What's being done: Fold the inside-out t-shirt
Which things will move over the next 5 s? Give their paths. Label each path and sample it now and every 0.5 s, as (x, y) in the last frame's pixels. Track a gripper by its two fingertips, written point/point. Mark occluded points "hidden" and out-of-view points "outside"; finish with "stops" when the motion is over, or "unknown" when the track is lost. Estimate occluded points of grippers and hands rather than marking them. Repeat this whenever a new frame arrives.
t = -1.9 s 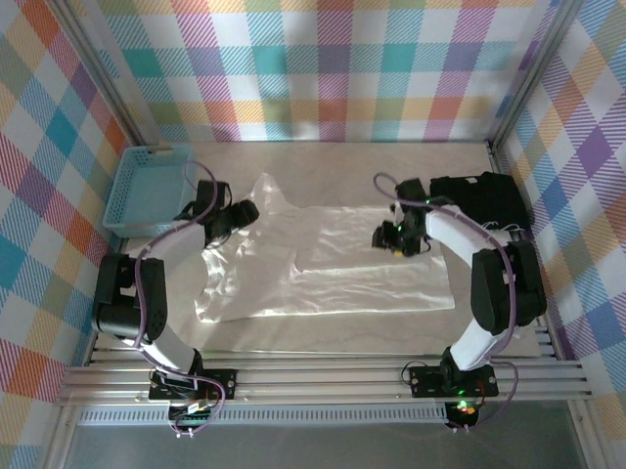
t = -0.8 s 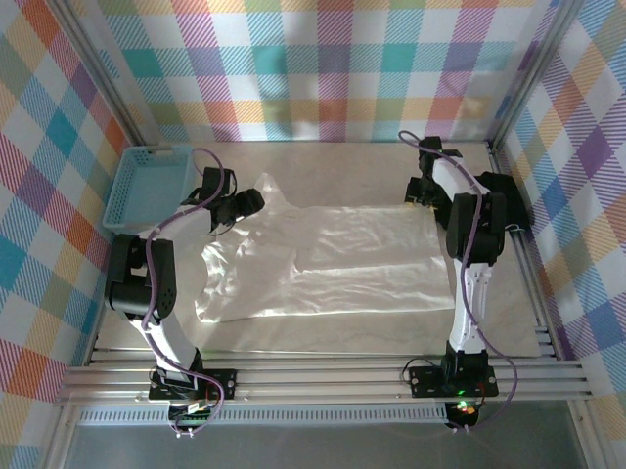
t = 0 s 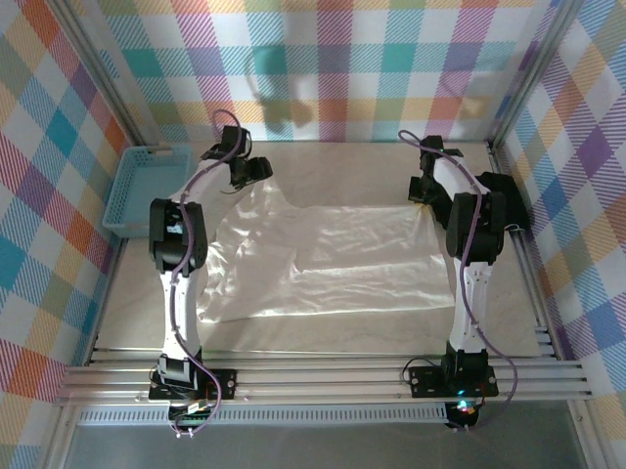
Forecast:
white t-shirt: (318, 259) (318, 259) (318, 258) (318, 256) (318, 259) (319, 267) (319, 273) stops
robot's left gripper: (248, 179)/(265, 172) (256, 180)/(269, 176) (262, 177)/(262, 177) (258, 171)/(258, 171) (230, 182)/(230, 182) (218, 205)/(218, 205) (222, 256)/(222, 256) (229, 265)/(229, 265) (229, 262)/(229, 262) (229, 263)/(229, 262) (229, 274)/(230, 274)
robot's right gripper: (422, 203)/(422, 203) (420, 202)/(420, 202) (420, 201)/(420, 201) (421, 191)/(421, 191) (433, 204)/(433, 204) (437, 219)/(437, 219) (439, 245)/(445, 247) (315, 259)/(332, 246) (264, 290)/(276, 273) (279, 271)/(279, 271) (284, 280)/(284, 280)

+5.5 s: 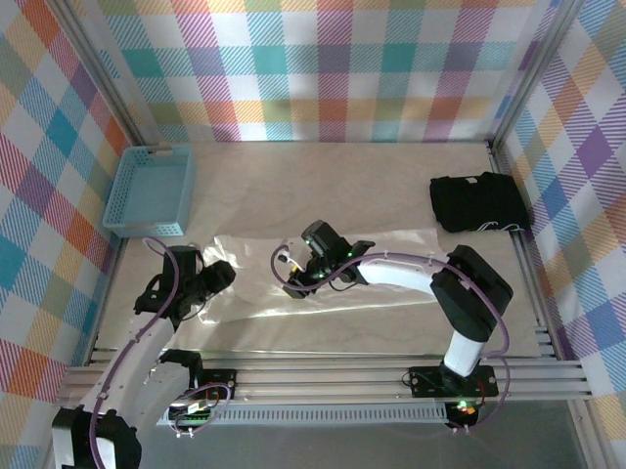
white t-shirt: (319, 273) (319, 273) (318, 271) (317, 270) (317, 270) (318, 270) (323, 270) (290, 258) (246, 252) (258, 254) (282, 257)
robot's left gripper: (214, 282)/(229, 271) (237, 254)/(250, 246) (231, 238)/(243, 231) (205, 238)/(233, 223) (201, 276)/(231, 260) (216, 273)/(232, 263) (247, 271)/(247, 271) (210, 230)/(211, 229) (167, 196)/(168, 196) (242, 208)/(243, 209) (287, 235)/(314, 245)
robot's right gripper: (285, 289)/(291, 277) (266, 279)/(270, 276) (280, 301)/(281, 300) (276, 295)/(281, 288) (285, 292)/(291, 285) (287, 291)/(293, 284) (288, 289)/(295, 282) (308, 256)/(316, 250) (310, 248)/(319, 246) (324, 241)/(333, 241) (361, 242)/(373, 244)

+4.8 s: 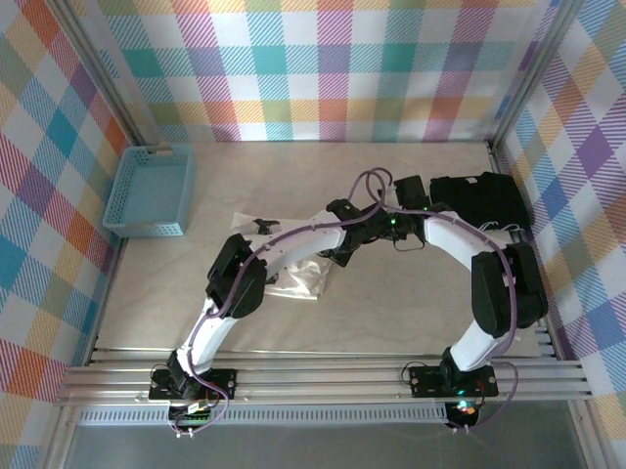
white t-shirt: (282, 257) (282, 257) (286, 257) (290, 257) (291, 260) stops
robot's left gripper: (311, 239)/(331, 252) (272, 252)/(300, 249) (313, 271)/(335, 270) (311, 258)/(334, 261) (241, 263)/(263, 254) (316, 302)/(337, 300) (264, 223)/(290, 215) (271, 232)/(293, 228) (262, 241)/(284, 233) (258, 232)/(280, 224) (268, 230)/(276, 228)
robot's right gripper: (360, 228)/(372, 230) (336, 237)/(353, 239) (331, 220)/(345, 224) (354, 220)/(369, 225) (313, 280)/(324, 281) (335, 207)/(351, 208) (336, 246)/(356, 251) (330, 254)/(347, 260) (326, 237)/(334, 239) (325, 228)/(333, 230) (324, 229)/(331, 231)

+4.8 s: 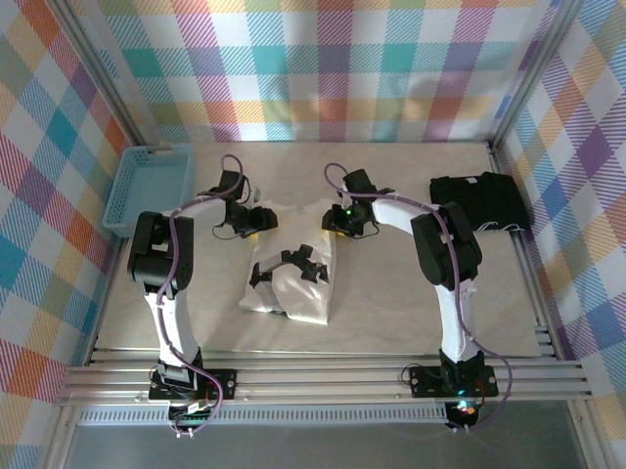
white t-shirt: (292, 262) (292, 261) (293, 249) (299, 243) (306, 247) (308, 246) (307, 247) (307, 248) (307, 248) (303, 246) (298, 247)
robot's left gripper: (263, 232)/(277, 227) (276, 228)/(276, 228) (269, 218)/(269, 217) (261, 143)/(262, 143) (270, 207)/(270, 206) (280, 237)/(280, 237) (273, 251)/(273, 251) (248, 251)/(266, 248) (268, 236)/(279, 234) (258, 233)/(274, 228) (247, 231)/(266, 225)
robot's right gripper: (324, 228)/(332, 231) (322, 229)/(325, 230) (321, 213)/(321, 213) (320, 131)/(320, 131) (332, 192)/(332, 192) (340, 232)/(340, 232) (333, 227)/(333, 227) (340, 224)/(349, 224) (316, 220)/(322, 221) (325, 216)/(338, 216) (323, 231)/(342, 233)

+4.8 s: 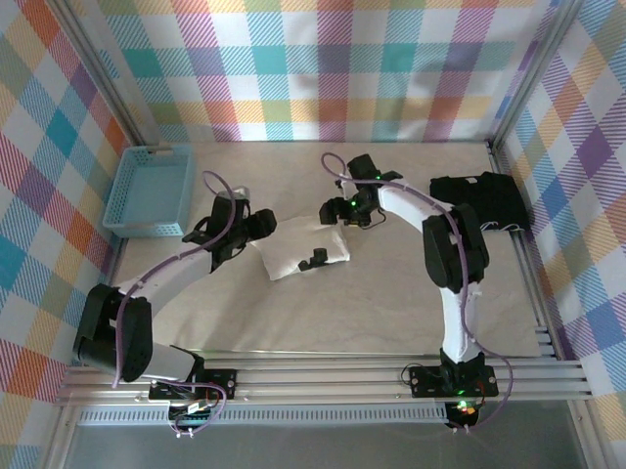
white t-shirt: (302, 245) (292, 249) (318, 236) (379, 204) (421, 190) (445, 190) (465, 191) stops
robot's left gripper: (251, 223)/(269, 218) (243, 233)/(263, 228) (234, 237)/(255, 231) (229, 238)/(251, 232) (229, 240)/(252, 235) (233, 244)/(256, 238) (236, 243)/(259, 238) (226, 236)/(253, 229) (176, 237)/(212, 227) (192, 238)/(226, 233) (201, 231)/(233, 228)
robot's right gripper: (323, 222)/(344, 223) (312, 239)/(324, 240) (331, 223)/(331, 224) (398, 191)/(399, 191) (437, 156)/(438, 155) (466, 154)/(467, 154) (486, 187)/(502, 180) (463, 170)/(497, 173) (411, 235)/(445, 237) (416, 226)/(449, 228) (416, 223)/(449, 225)

